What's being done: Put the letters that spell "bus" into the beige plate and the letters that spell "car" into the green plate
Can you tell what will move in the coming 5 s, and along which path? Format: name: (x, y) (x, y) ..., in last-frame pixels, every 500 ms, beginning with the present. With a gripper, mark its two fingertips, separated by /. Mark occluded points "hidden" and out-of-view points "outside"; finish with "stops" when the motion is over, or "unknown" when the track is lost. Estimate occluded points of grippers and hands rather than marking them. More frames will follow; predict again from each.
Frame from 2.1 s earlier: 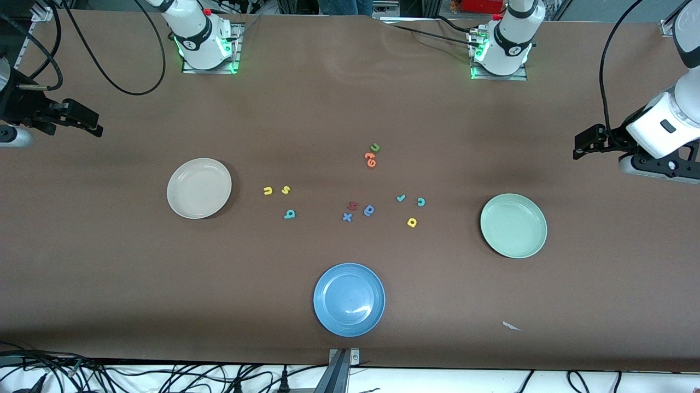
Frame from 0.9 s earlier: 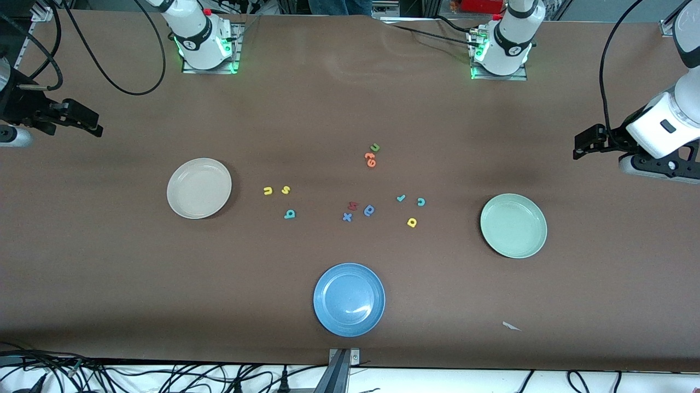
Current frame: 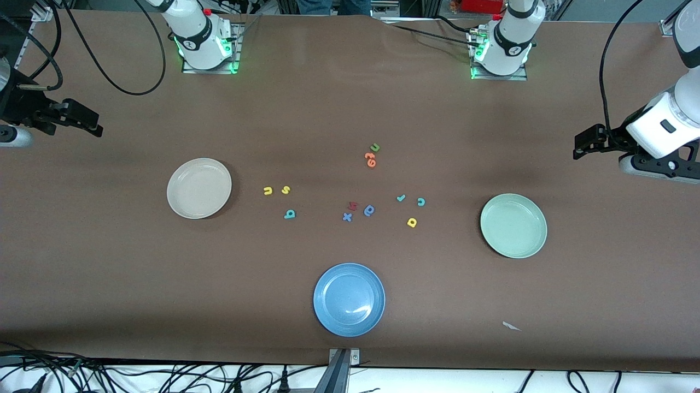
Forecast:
robot's left gripper: (576, 155)/(619, 160) (576, 155)/(619, 160) (576, 155)/(619, 160) (576, 155)/(619, 160) (576, 155)/(619, 160) (576, 155)/(619, 160) (576, 155)/(619, 160) (574, 156)/(617, 161) (542, 171)/(581, 177) (476, 195)/(510, 201) (427, 196)/(456, 199)
robot's right gripper: (57, 131)/(100, 133) (57, 131)/(100, 133) (57, 131)/(100, 133) (57, 131)/(100, 133) (57, 131)/(100, 133) (57, 131)/(100, 133) (57, 131)/(99, 133) (56, 132)/(99, 133) (69, 139)/(109, 140) (109, 155)/(148, 155) (184, 182)/(219, 186)

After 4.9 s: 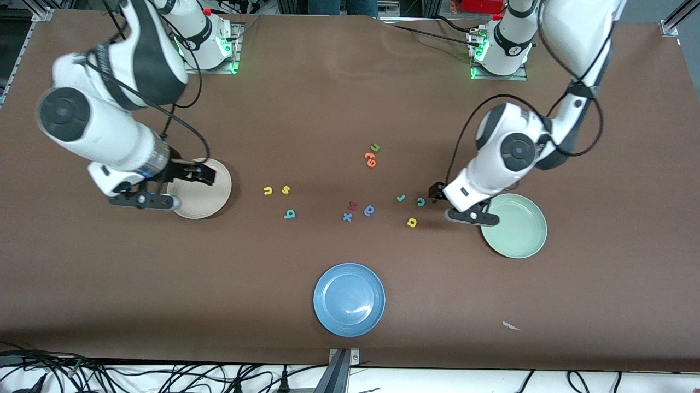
teal letter c: (421, 202) hidden hidden hidden hidden hidden hidden hidden hidden (524, 239) (524, 239)
robot's left gripper: (435, 198)/(465, 202) (413, 197)/(442, 198) (412, 199)/(436, 199) (411, 199)/(428, 199) (412, 200)/(425, 200) (415, 201)/(423, 200) (418, 204)/(425, 203) (463, 217)/(470, 218) (517, 225)/(526, 227) (486, 224)/(515, 228) (428, 225)/(457, 221)
robot's right gripper: (174, 179)/(210, 182) (225, 192)/(254, 202) (261, 202)/(279, 207) (281, 210)/(297, 214) (281, 211)/(296, 215) (284, 214)/(292, 216) (243, 210)/(252, 213) (200, 192)/(208, 193) (195, 188)/(222, 194) (242, 183)/(262, 196) (257, 183)/(269, 197)

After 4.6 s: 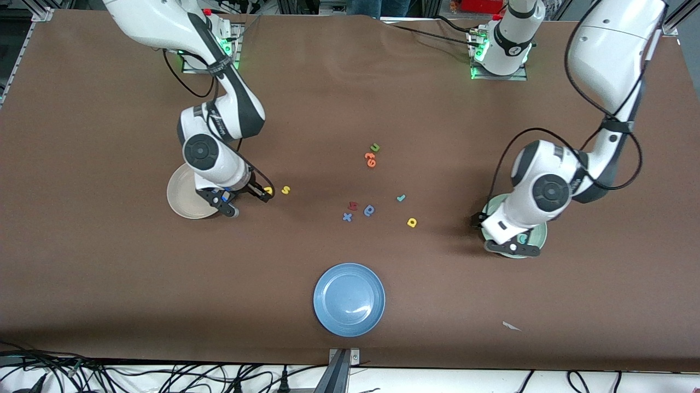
yellow letter u: (268, 191) hidden hidden hidden hidden hidden hidden hidden (211, 178) stops
robot's left gripper: (479, 224)/(509, 227) (425, 225)/(454, 219) (406, 225)/(431, 213) (401, 224)/(421, 214) (403, 225)/(421, 216) (404, 225)/(418, 218) (406, 224)/(416, 219) (408, 224)/(416, 220) (414, 229)/(423, 225) (466, 238)/(475, 237) (503, 235)/(513, 235)
robot's right gripper: (246, 183)/(264, 196) (257, 184)/(270, 197) (263, 187)/(271, 196) (265, 188)/(271, 194) (210, 187)/(218, 191) (201, 173)/(211, 178) (200, 173)/(226, 185) (254, 180)/(279, 186) (273, 190)/(289, 195) (282, 187)/(295, 191) (284, 191)/(290, 193)

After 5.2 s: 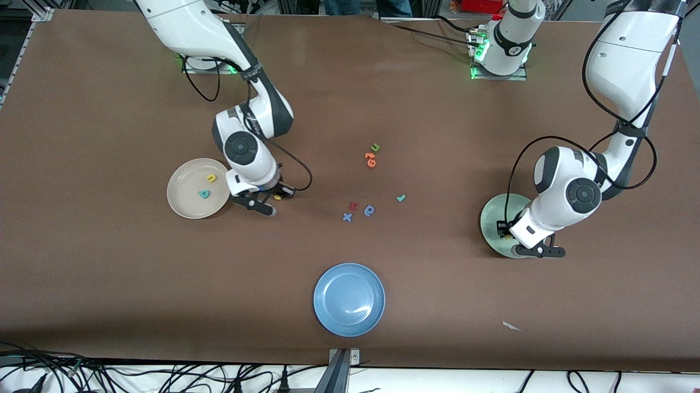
yellow letter s: (278, 196) hidden hidden hidden (189, 184) stops
robot's left gripper: (504, 231)/(515, 232) (486, 227)/(515, 226) (419, 207)/(447, 201) (393, 201)/(419, 193) (390, 200)/(412, 192) (393, 200)/(409, 194) (395, 200)/(407, 196) (397, 199)/(405, 196) (398, 200)/(406, 197) (438, 214)/(447, 212) (498, 227)/(508, 227)
robot's right gripper: (276, 193)/(282, 195) (211, 186)/(217, 188) (177, 180)/(193, 183) (164, 183)/(196, 187) (146, 192)/(183, 196) (102, 176)/(139, 180) (85, 133)/(126, 137) stops

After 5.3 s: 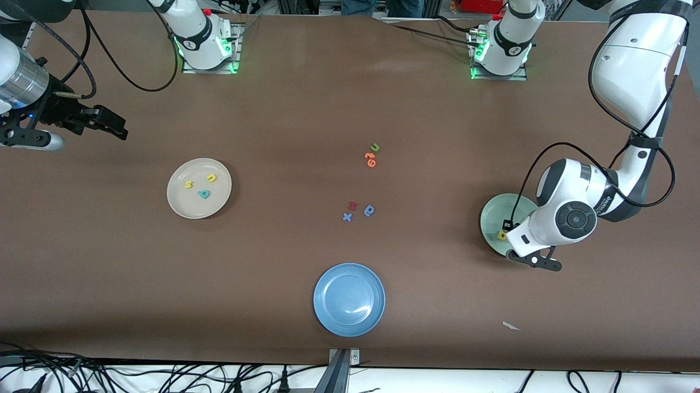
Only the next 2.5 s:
robot's left gripper: (514, 228)/(529, 231) (521, 227)/(555, 232) (538, 212)/(574, 217) (576, 169)/(619, 175) (581, 160)/(626, 166) (579, 161)/(624, 166)

